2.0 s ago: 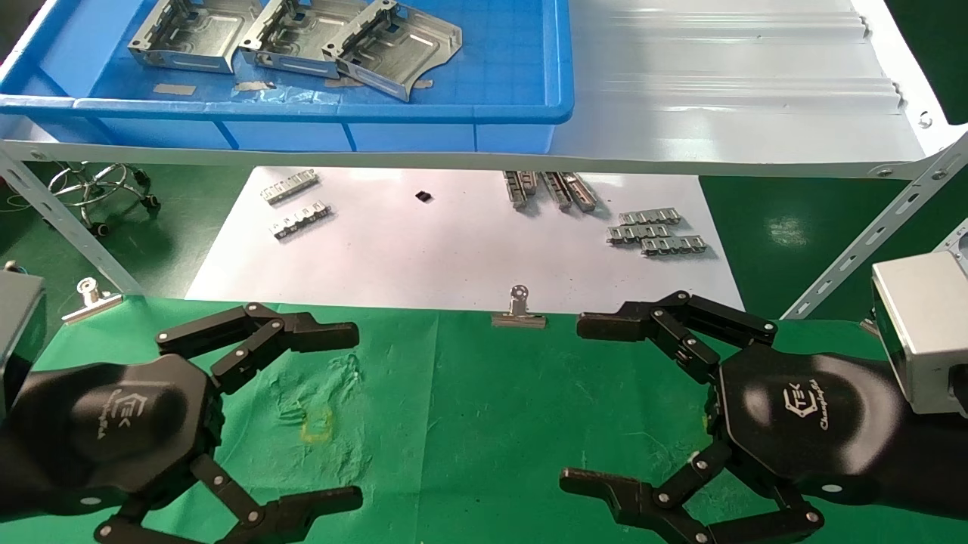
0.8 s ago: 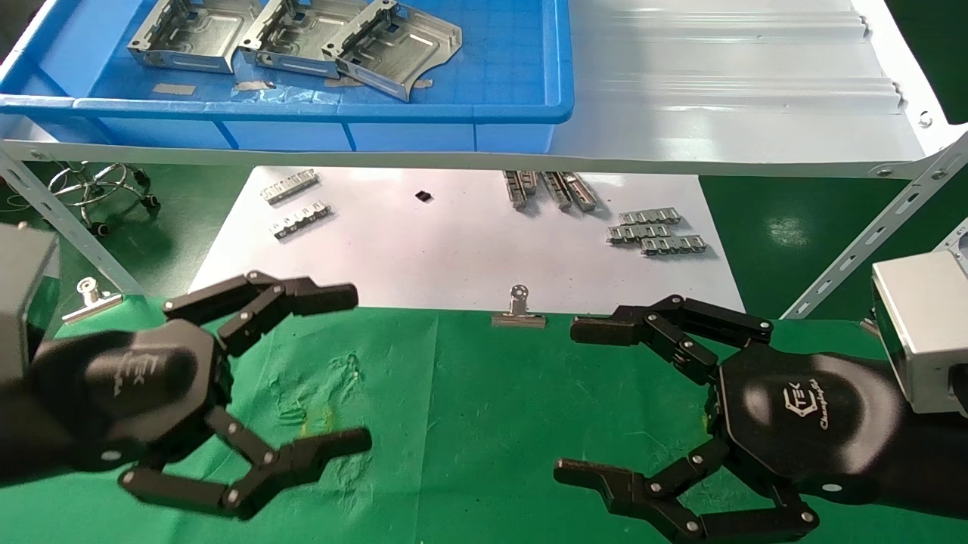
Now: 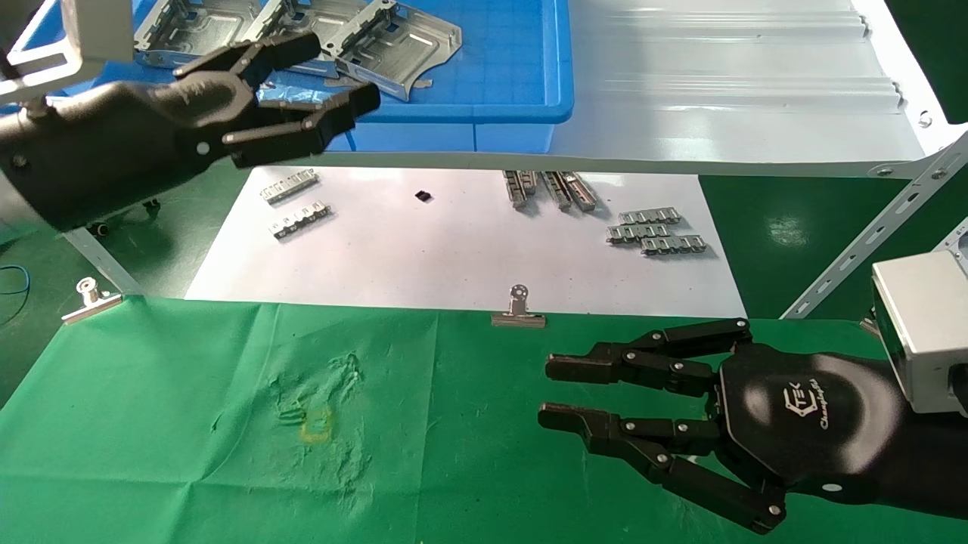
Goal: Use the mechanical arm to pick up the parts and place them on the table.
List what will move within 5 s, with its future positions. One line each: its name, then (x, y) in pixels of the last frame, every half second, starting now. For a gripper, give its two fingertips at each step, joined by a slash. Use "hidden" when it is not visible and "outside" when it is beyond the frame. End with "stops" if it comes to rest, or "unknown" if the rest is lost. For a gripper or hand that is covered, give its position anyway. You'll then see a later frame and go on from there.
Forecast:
silver metal bracket: (302, 35) (302, 35) (302, 35) (302, 35) (301, 34) (296, 27) hidden hidden hidden (309, 302) (302, 417)
robot's left gripper: (371, 75)/(320, 26) (338, 9)/outside (303, 3)/outside (282, 4)/outside (282, 5)/outside outside outside outside (340, 52)/(337, 42) (336, 277)/(336, 267) (314, 401)/(315, 393)
robot's right gripper: (545, 427)/(549, 367) (543, 403)/(544, 388) stops

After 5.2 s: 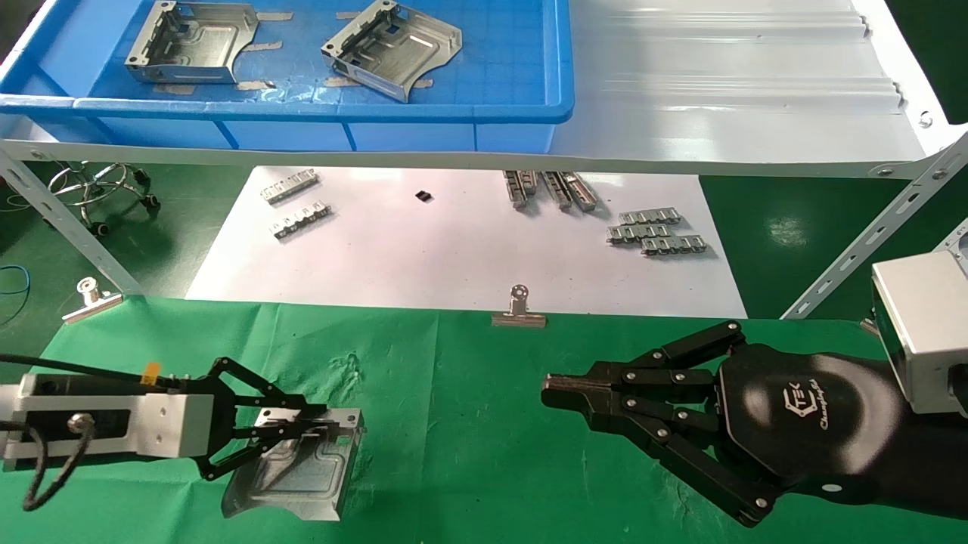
silver metal bracket: (299, 462) (316, 432) (318, 440) (312, 443) (310, 452) stops
robot's left gripper: (320, 410)/(321, 402) (329, 395)/(330, 388) (331, 397)/(331, 390) (326, 403)/(327, 395) (320, 412)/(322, 388) (316, 407)/(313, 356) (318, 412)/(311, 348) (333, 416)/(323, 343) (349, 358)/(320, 280) (352, 335)/(318, 252) (363, 357)/(334, 263)

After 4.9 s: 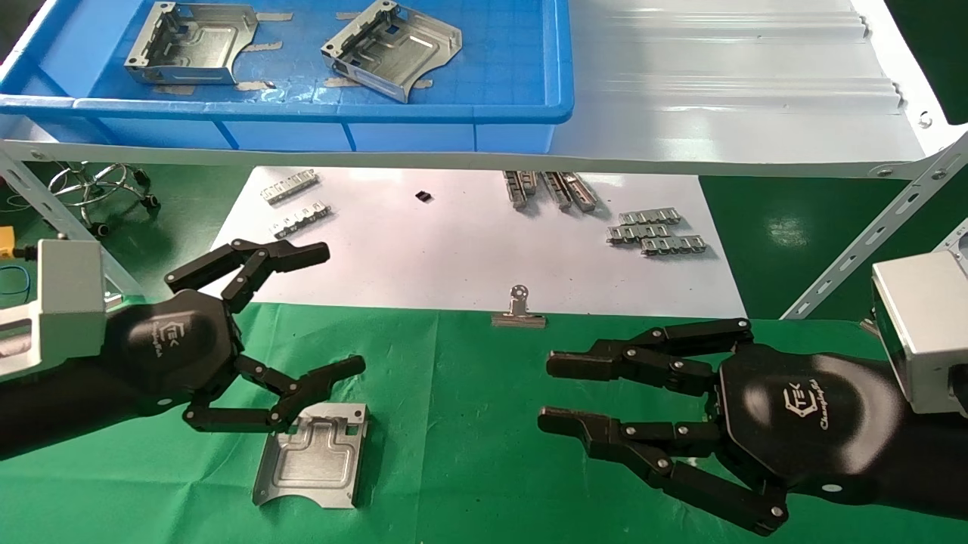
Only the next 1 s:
robot's left gripper: (361, 351)/(331, 260) (366, 387)/(344, 282) (363, 442)/(352, 319)
robot's right gripper: (543, 413)/(545, 379) (552, 448)/(557, 352) (566, 477)/(571, 333)

